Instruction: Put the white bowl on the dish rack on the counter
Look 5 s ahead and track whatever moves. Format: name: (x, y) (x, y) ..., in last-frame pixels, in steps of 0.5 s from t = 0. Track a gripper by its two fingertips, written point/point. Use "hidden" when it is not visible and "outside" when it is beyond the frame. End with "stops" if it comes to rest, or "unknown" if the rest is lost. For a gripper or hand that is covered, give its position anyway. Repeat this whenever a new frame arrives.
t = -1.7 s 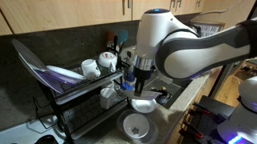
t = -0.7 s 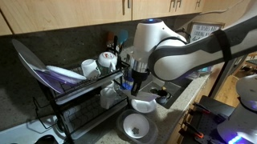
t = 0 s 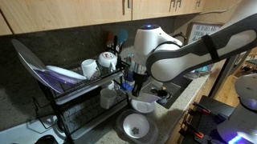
shallow white bowl: (142, 97) (143, 98) (144, 99) (145, 99) (146, 99) (145, 100) (145, 101) (143, 104) (140, 106) (135, 108) (129, 110)
gripper: (137, 94)/(136, 95) (137, 94)/(136, 96) (139, 95)/(138, 97) (139, 95)/(138, 97) (140, 96)/(139, 98) (138, 97)/(137, 99) (137, 97)/(136, 99) (136, 103)/(135, 105) (132, 105)/(131, 107) (130, 107)/(129, 109) (127, 110)/(126, 113)

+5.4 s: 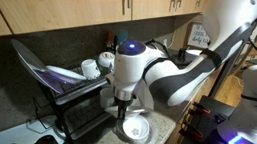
shallow white bowl: (124, 112) (117, 123) (109, 133) (103, 139) (101, 140) (100, 140) (100, 139) (100, 139) (100, 139) (101, 139) (103, 140)
gripper: (121, 113)/(121, 115) (115, 125)/(116, 128) (108, 137)/(109, 141) outside outside outside (100, 142)/outside (99, 142)/outside (100, 142)/outside (103, 142)/outside outside

